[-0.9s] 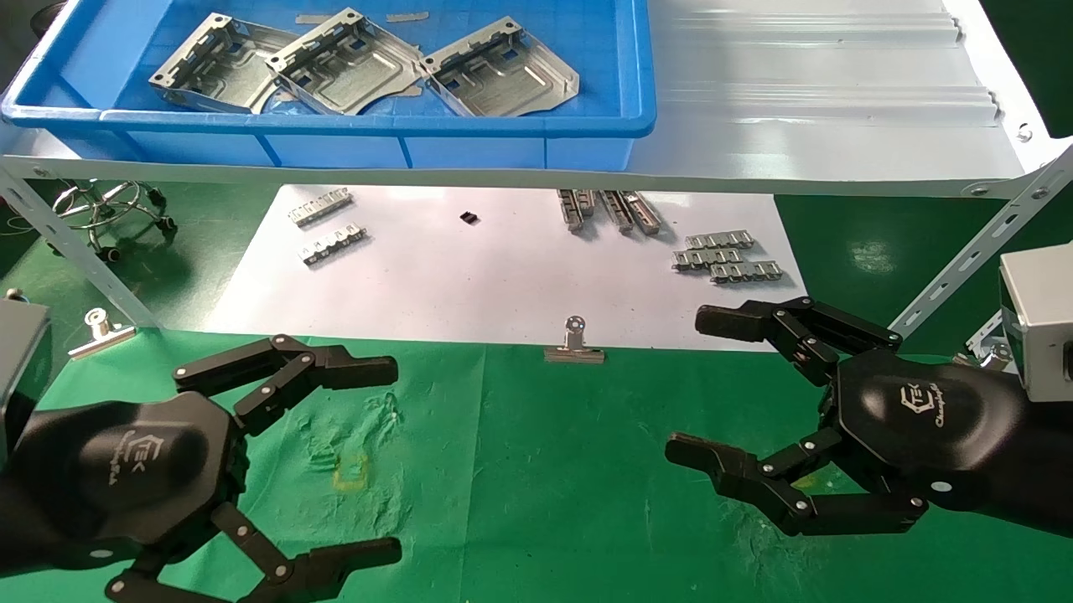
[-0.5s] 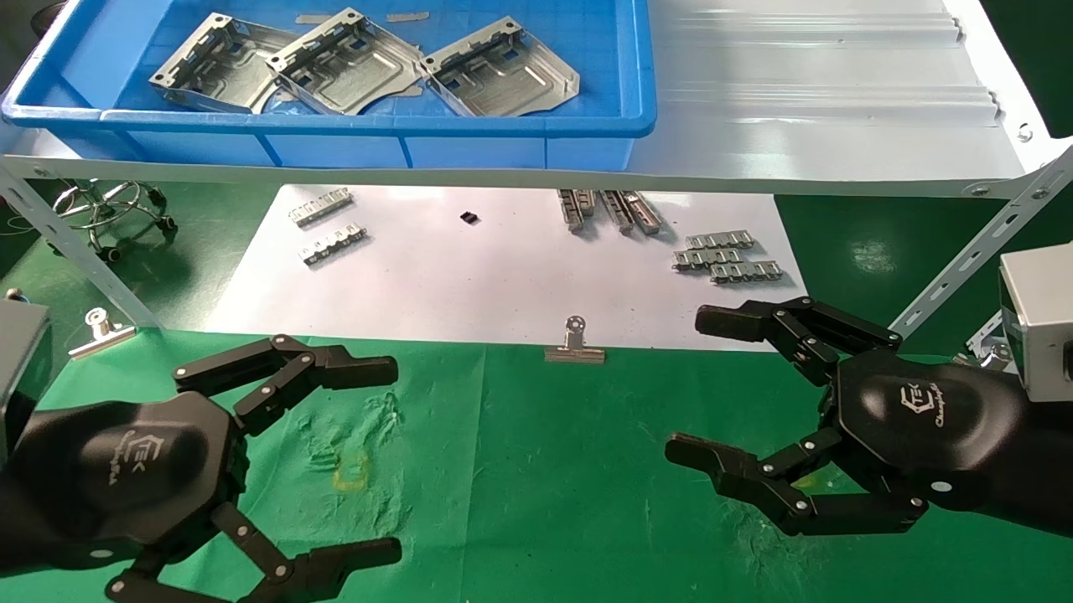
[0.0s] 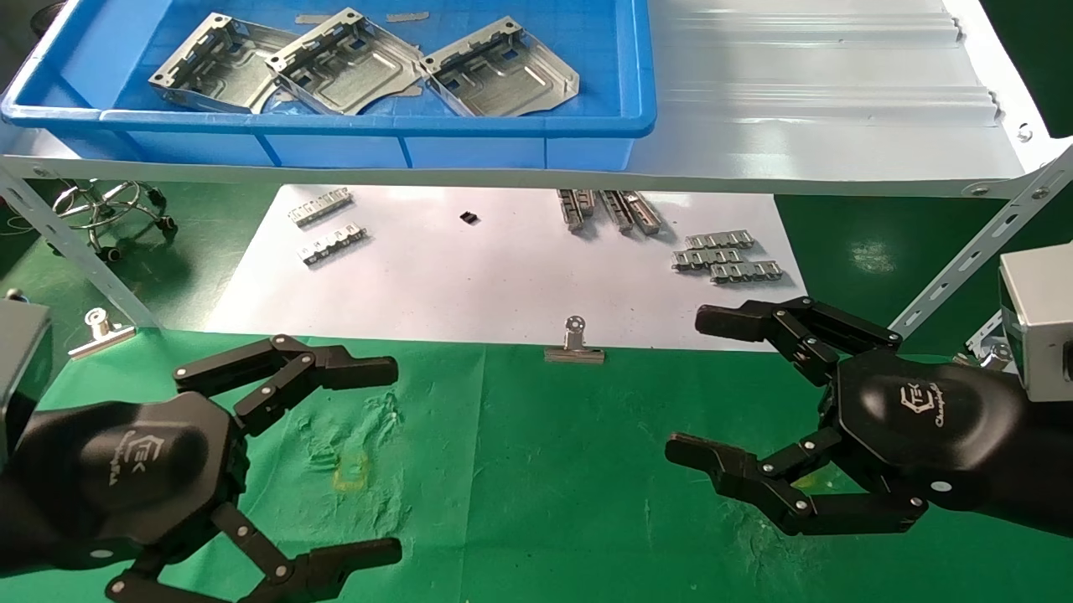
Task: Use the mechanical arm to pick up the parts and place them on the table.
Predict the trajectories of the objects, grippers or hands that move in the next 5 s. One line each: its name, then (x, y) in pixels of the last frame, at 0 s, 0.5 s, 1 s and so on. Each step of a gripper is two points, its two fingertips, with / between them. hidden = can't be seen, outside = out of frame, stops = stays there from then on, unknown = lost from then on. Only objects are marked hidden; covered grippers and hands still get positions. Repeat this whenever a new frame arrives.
stamped metal bracket: (501, 70) (501, 70) (501, 70) (501, 70) (501, 70) (501, 70) (501, 70) (501, 70) (497, 63) (478, 42) (429, 7)
robot's left gripper: (360, 561)/(366, 412) (360, 561)/(366, 412) (393, 466)/(382, 341) (440, 250)/(403, 164) (478, 106)/(430, 49) (485, 48)/outside (488, 51)/(434, 4) (491, 63)/(444, 21) (486, 49)/(457, 25) (470, 13)/(460, 4) outside
robot's right gripper: (628, 442)/(653, 320) (628, 442)/(652, 320) (624, 434)/(647, 324) (614, 408)/(630, 339) (612, 381)/(617, 360) stops

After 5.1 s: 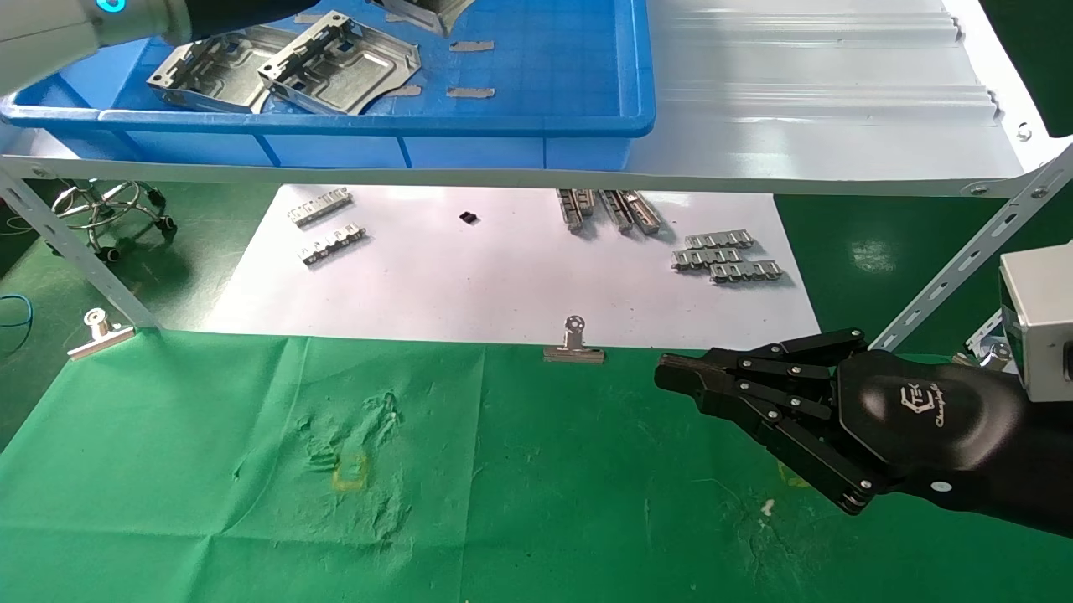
stamped metal bracket: (419, 0) (387, 39) (355, 135) (344, 257) (338, 376) (332, 494) (348, 486) (352, 479) stops
robot's left gripper: outside outside (359, 86)/(354, 69) (340, 296)/(340, 281) (330, 451)/(333, 438) (357, 465)/(360, 454) (369, 456)/(371, 445) (366, 455)/(369, 443) (363, 444)/(368, 413) (374, 451)/(377, 383) (391, 465)/(388, 372)

